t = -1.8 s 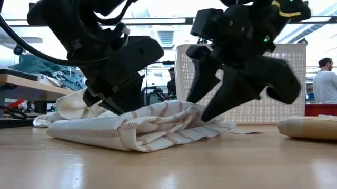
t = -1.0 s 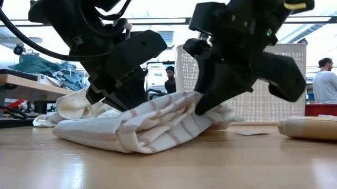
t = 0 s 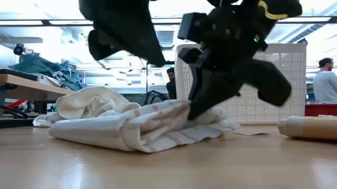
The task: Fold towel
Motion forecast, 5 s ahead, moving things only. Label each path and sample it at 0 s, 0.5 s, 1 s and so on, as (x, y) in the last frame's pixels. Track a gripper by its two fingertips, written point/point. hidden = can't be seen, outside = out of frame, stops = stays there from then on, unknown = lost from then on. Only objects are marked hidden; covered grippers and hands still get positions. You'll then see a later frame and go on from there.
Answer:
white towel with red stripes: (145, 128) (150, 110) (192, 102) (219, 104) (227, 113) (242, 129) (249, 132) (257, 133) (259, 133) (259, 133) (243, 133)
robot's left gripper: (156, 76)/(156, 76) (155, 72)/(155, 72) (121, 69)/(121, 69) (126, 88)/(126, 88) (128, 89)/(128, 89) (138, 90)/(138, 90) (173, 119)/(173, 119) (179, 138)/(179, 138) (210, 93)/(210, 93) (167, 95)/(167, 95) (211, 124)/(211, 124)
robot's right gripper: (184, 113)/(184, 112) (180, 76)/(180, 76) (200, 53)/(200, 53) (227, 57)/(227, 57) (257, 68)/(257, 68) (292, 117)/(291, 117) outside/(304, 108) (312, 66)/(286, 69) (297, 38)/(280, 45) (300, 53)/(283, 58) (298, 53)/(281, 59)

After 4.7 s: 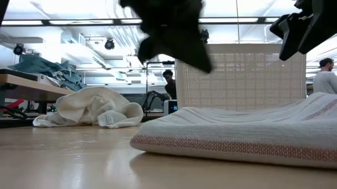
white towel with red stripes: (259, 133) (232, 134) (204, 134) (206, 134) (216, 133) (216, 133) (219, 133) (219, 133) (230, 131) (230, 131) (241, 133)
robot's left gripper: (217, 76)/(217, 76) (175, 136)/(175, 136) (175, 122)/(175, 122) (212, 98)/(212, 98) (223, 106)/(223, 106) (226, 104)/(226, 104) (243, 90)/(243, 90) (255, 107)/(255, 107) (251, 121)/(251, 121) (256, 113)/(256, 113) (247, 113)/(247, 113)
robot's right gripper: (298, 53)/(281, 59) (296, 52)/(279, 58) (272, 46)/(259, 56) (256, 112)/(250, 114) (258, 95)/(252, 97) (255, 124)/(254, 123) (250, 99)/(250, 99) (267, 119)/(267, 119) (263, 113)/(263, 113) (272, 118)/(272, 118) (295, 116)/(295, 116)

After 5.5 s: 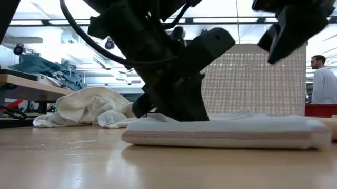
white towel with red stripes: (226, 130) (227, 130) (227, 130) (226, 129) (217, 127) (217, 127) (199, 128) (181, 128) stops
robot's left gripper: (200, 138)/(200, 138) (208, 123)/(208, 123) (192, 61)/(192, 61) (169, 55)/(169, 55) (160, 79)/(160, 79) (157, 110)/(157, 110) (150, 121)/(150, 121) (137, 113)/(137, 113) (147, 99)/(147, 99) (133, 115)/(133, 115) (136, 112)/(136, 112)
robot's right gripper: (268, 60)/(268, 60) (261, 64)/(261, 64) (275, 129)/(275, 129) (260, 127)/(260, 127) (251, 81)/(251, 81) (244, 113)/(244, 113) (225, 128)/(225, 128) (214, 110)/(214, 110) (227, 90)/(227, 90) (239, 129)/(239, 129) (245, 109)/(245, 109)

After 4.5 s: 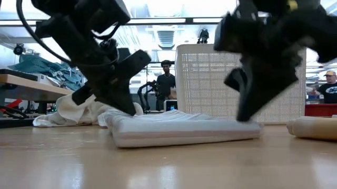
orange checked towel: (318, 128) (318, 128) (318, 128) (318, 128) (308, 100) (298, 72) (292, 55) hidden (324, 9) (314, 10) (298, 19)
robot's left gripper: (133, 115)/(133, 115) (136, 112)/(136, 112) (160, 74)/(160, 74) (158, 81)/(158, 81) (158, 81)/(158, 81) (174, 48)/(174, 48) outside outside outside outside outside
robot's right gripper: (239, 129)/(239, 129) (245, 109)/(245, 109) (309, 90)/(309, 90) outside outside (313, 88)/(313, 88) outside outside outside outside outside

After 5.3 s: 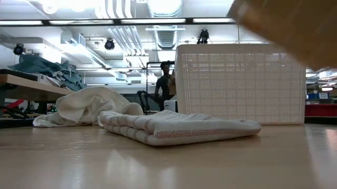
orange checked towel: (298, 24) (301, 20) (314, 8) (306, 14) (290, 37) (281, 46) (283, 45) (290, 33) (290, 32) (289, 34) (286, 34)
robot's left gripper: outside outside outside outside outside outside outside (227, 0)/outside outside outside outside

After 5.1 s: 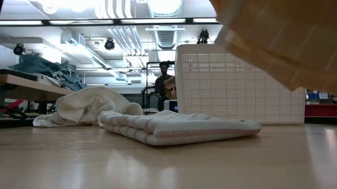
orange checked towel: (285, 34) (235, 39) (194, 60) (210, 68) (207, 73) (209, 76) (209, 75) (216, 71) (215, 79) (209, 93) (214, 91)

